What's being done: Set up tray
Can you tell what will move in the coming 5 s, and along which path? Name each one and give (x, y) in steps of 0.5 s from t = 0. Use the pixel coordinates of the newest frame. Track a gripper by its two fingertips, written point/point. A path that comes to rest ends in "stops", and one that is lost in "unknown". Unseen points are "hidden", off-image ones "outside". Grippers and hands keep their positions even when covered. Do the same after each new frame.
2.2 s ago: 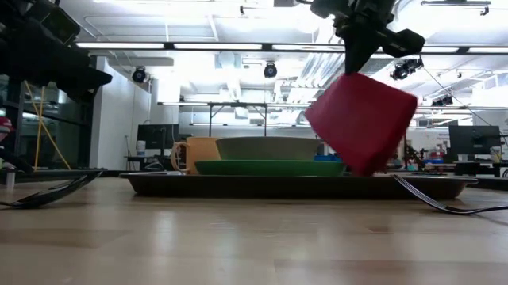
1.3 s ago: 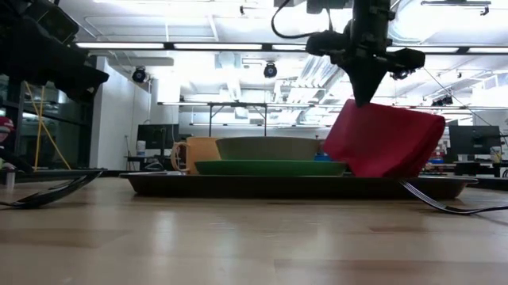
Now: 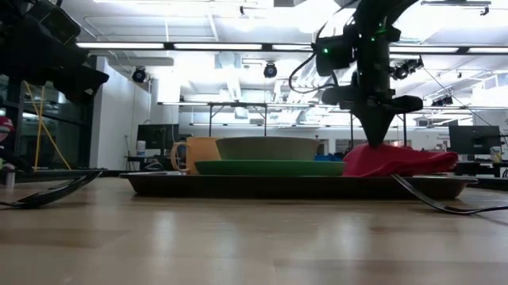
red cloth napkin: (395, 163) (392, 167) (389, 172) (386, 176) stops
robot's right gripper: (375, 148)/(375, 148) (386, 168)/(386, 168) (382, 168)/(382, 168) (384, 178)/(384, 178) (385, 177)/(385, 177) (389, 177)/(389, 177) (386, 177)/(386, 177) (387, 177)/(393, 177) (394, 170)/(407, 171) (384, 127)/(393, 132) (403, 115)/(406, 122)

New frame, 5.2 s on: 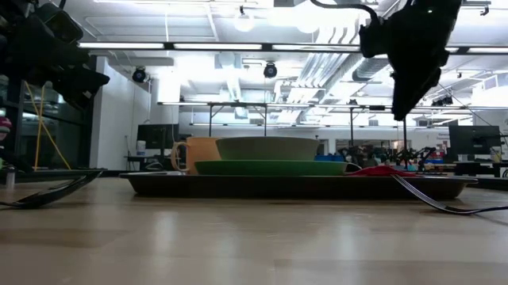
robot's right gripper: (396, 116)/(398, 120) (391, 115)/(394, 118) (397, 115)/(397, 120) (391, 158)/(387, 159) (381, 158)/(376, 159) (386, 165)/(380, 165) (395, 187)/(388, 185) (392, 188)/(387, 186) (391, 183)/(391, 182) (392, 179)/(390, 179) (384, 169)/(384, 169)

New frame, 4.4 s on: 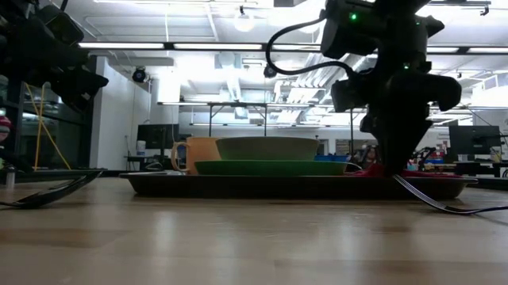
red cloth napkin: (392, 173) (387, 173) (378, 173) (378, 176) (378, 176) (378, 176) (375, 176) stops
robot's right gripper: (393, 179)/(391, 179) (388, 175)/(387, 176) (394, 153)/(392, 154) (397, 154)/(392, 156) (413, 178)/(408, 178) (424, 191)/(419, 190) (412, 189)/(408, 189) (411, 177)/(408, 177) (419, 141)/(418, 143) (419, 113)/(421, 117) (419, 102)/(422, 106)

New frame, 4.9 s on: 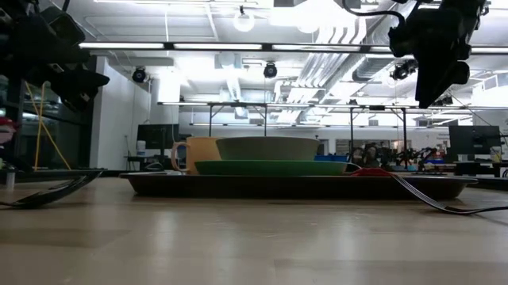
robot's right gripper: (419, 102)/(422, 107) (421, 101)/(424, 106) (428, 98)/(431, 104) (429, 54)/(432, 66) (463, 0)/(463, 21) outside outside outside outside outside outside

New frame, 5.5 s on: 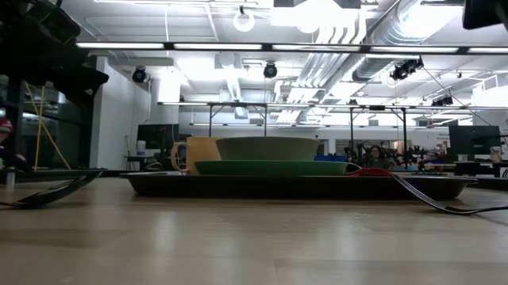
robot's right gripper: outside (505, 43)/(498, 59) (501, 47)/(494, 62) (487, 103)/(482, 110) (495, 152)/(489, 154) outside/(502, 168) outside outside outside outside outside

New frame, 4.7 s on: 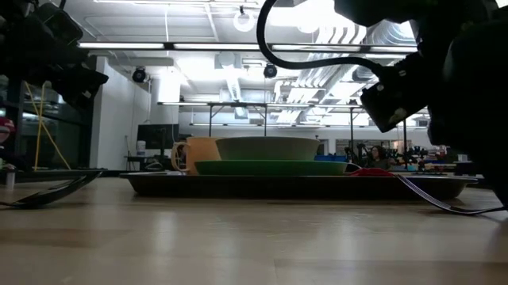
metal fork: (490, 208) (491, 208) (491, 208) (493, 200) (500, 160) (498, 119) (471, 91) (429, 94) (397, 108) (374, 113) (368, 117)
robot's right gripper: outside outside outside outside outside outside (470, 88)/(470, 88) (401, 100)/(401, 100) (375, 111)/(376, 111) (355, 114)/(355, 114) (356, 125)/(356, 125)

